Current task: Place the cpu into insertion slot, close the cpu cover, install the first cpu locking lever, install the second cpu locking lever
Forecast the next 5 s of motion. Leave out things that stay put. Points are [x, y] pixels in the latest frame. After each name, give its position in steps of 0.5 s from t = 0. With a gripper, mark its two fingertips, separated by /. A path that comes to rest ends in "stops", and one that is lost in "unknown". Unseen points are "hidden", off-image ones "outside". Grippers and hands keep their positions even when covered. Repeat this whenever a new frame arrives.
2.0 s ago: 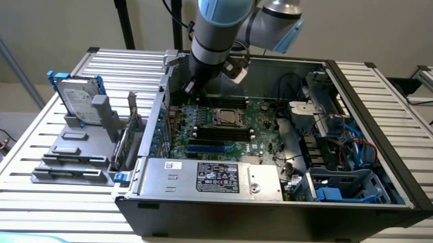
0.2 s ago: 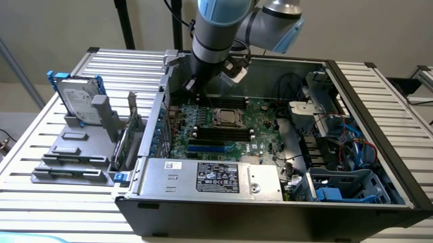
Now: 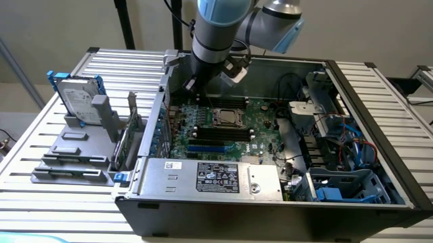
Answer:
metal cpu locking lever: [208, 99] [208, 99] [208, 98] [209, 98] [210, 97] [212, 97] [213, 97] [215, 97] [219, 98] [224, 101] [224, 101]
gripper: [200, 91]/[200, 91] [200, 91]/[201, 91] [201, 91]/[201, 91] [202, 91]/[202, 91] [203, 91]/[204, 91] [205, 92]/[205, 92] [207, 92]/[207, 92] [209, 93]/[209, 92] [212, 93]/[212, 93] [215, 94]/[215, 94] [215, 96]/[215, 96]

